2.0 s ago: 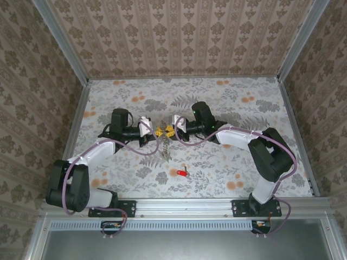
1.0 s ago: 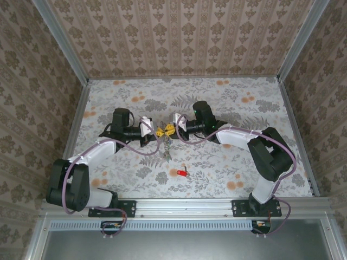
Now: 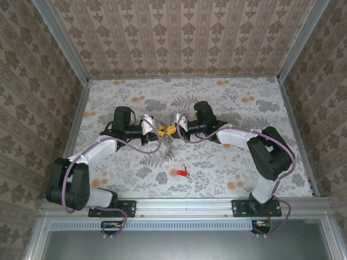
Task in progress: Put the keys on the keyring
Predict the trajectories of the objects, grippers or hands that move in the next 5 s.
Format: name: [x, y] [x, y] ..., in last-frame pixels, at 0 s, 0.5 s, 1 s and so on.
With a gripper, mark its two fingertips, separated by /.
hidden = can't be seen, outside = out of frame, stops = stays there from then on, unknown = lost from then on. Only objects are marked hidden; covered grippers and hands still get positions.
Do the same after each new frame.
large metal keyring with keys: [167, 139] [167, 140] [167, 140] [163, 139] [155, 146] stops
robot's left gripper: [164, 130]/[164, 133] [165, 132]/[165, 134] [165, 132]/[165, 132] [161, 132]/[161, 132] [152, 138]/[152, 138] stops
robot's right gripper: [166, 133]/[166, 133] [167, 133]/[167, 133] [166, 134]/[167, 129] [176, 137]/[176, 129] [192, 166]/[190, 157] [194, 177]/[191, 171] [190, 175]/[186, 169] [189, 175]/[186, 171] stops

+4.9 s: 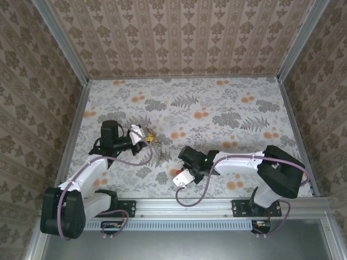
large metal keyring with keys: [156, 145] [156, 146] [158, 143] [164, 145] [168, 146] [169, 146] [170, 145] [170, 143] [170, 141] [171, 140] [173, 142]
key with red tag: [182, 171] [182, 169] [183, 155] [181, 144] [177, 142] [174, 141] [171, 141] [173, 140] [174, 139] [176, 138] [178, 139]
robot's left gripper: [152, 138]/[152, 138] [152, 139]/[152, 139] [154, 136]/[154, 136] [163, 138]/[163, 138] [166, 137]/[166, 137] [168, 137]/[168, 137] [168, 138]/[168, 138] [168, 136]/[168, 136] [169, 134]/[169, 134] [171, 133]/[171, 133] [172, 133]/[172, 133]
robot's right gripper: [187, 176]/[184, 172] [186, 175]/[186, 174] [185, 153]/[185, 152] [181, 140]/[181, 139] [173, 142]/[173, 142] [170, 141]/[170, 140] [171, 137]/[171, 137] [173, 134]/[173, 134] [174, 133]/[175, 133] stops

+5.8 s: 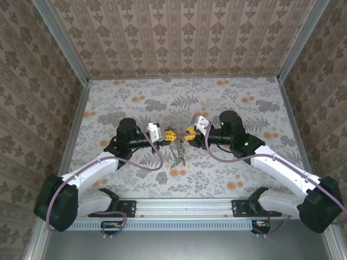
large metal keyring with keys: [177, 145] [179, 145] [182, 146] [182, 148] [183, 148] [184, 148] [184, 147] [182, 147] [184, 147] [186, 150] [185, 146]
key with red tag: [181, 141] [183, 143] [185, 145] [185, 146] [186, 147] [188, 148] [187, 147] stops
robot's left gripper: [176, 137]/[176, 137] [179, 139]/[179, 139] [182, 140]/[182, 141] [182, 141]/[182, 142] [182, 142]/[182, 142] [184, 143]/[184, 143] [183, 140]/[183, 140] [181, 140]/[181, 140] [183, 139]/[183, 144] [184, 140]/[184, 141] [183, 140]/[183, 140]
robot's right gripper: [185, 137]/[187, 131] [185, 143]/[185, 137] [183, 143]/[183, 140] [184, 142]/[184, 142] [184, 143]/[184, 142] [185, 144]/[185, 139] [185, 143]/[185, 137] [183, 140]/[183, 140] [185, 140]/[185, 140] [186, 142]/[186, 140] [188, 141]/[188, 136]

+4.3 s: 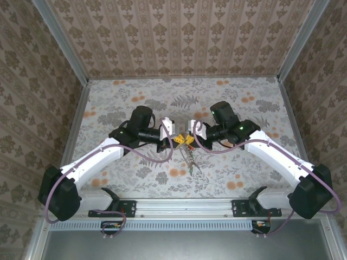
large metal keyring with keys: [187, 151] [185, 147] [184, 145] [183, 146] [184, 145] [186, 146] stops
robot's right gripper: [186, 142]/[186, 142] [187, 143]/[187, 138] [188, 139]/[188, 136] [185, 141]/[185, 138] [189, 143]/[189, 139] [189, 142]/[190, 136] [189, 144]/[190, 138] [189, 143]/[189, 143] stops

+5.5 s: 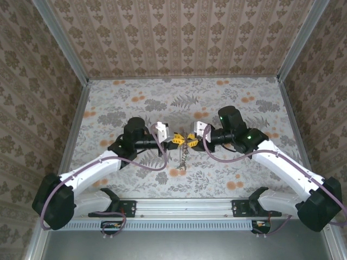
robot's left gripper: [184, 141]/[184, 141] [184, 139]/[184, 140] [184, 138]/[184, 138] [184, 139]/[184, 141] [182, 142]/[182, 149] [183, 143]/[183, 148] [185, 143]/[185, 147] [183, 142]/[184, 146] [182, 142]/[182, 145] [182, 143]/[182, 143] [182, 138]/[182, 138]
robot's right gripper: [188, 144]/[188, 139] [185, 142]/[185, 138] [185, 141]/[185, 138] [186, 142]/[186, 142] [186, 146]/[186, 145] [186, 148]/[186, 147] [185, 146]/[185, 146] [185, 146]/[185, 146] [184, 145]/[184, 145] [183, 145]/[183, 145] [187, 141]/[187, 136]

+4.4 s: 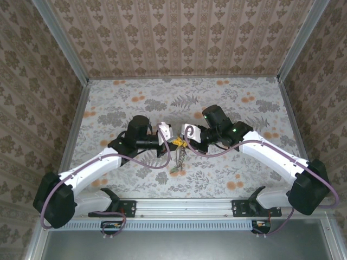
large metal keyring with keys: [181, 151] [183, 146] [184, 146] [185, 146] [184, 146] [184, 147] [187, 147] [190, 149] stops
key with red tag: [185, 148] [187, 144] [187, 143] [187, 142] [187, 142] [188, 144] [191, 146] stops
robot's left gripper: [182, 143]/[182, 144] [182, 139]/[182, 139] [182, 137]/[182, 137] [182, 138]/[182, 138] [183, 138]/[183, 139] [185, 140]/[185, 140] [187, 141]/[187, 141] [188, 143]/[188, 143] [188, 141]/[188, 141] [188, 140]/[188, 140] [186, 138]/[187, 144]
robot's right gripper: [183, 145]/[183, 145] [187, 142]/[187, 137] [187, 139]/[187, 138] [188, 139]/[189, 134] [187, 139]/[187, 136] [185, 142]/[185, 140] [189, 143]/[189, 137] [190, 142]/[190, 136] [190, 143]/[190, 138] [190, 141]/[190, 140] [192, 140]/[193, 139]

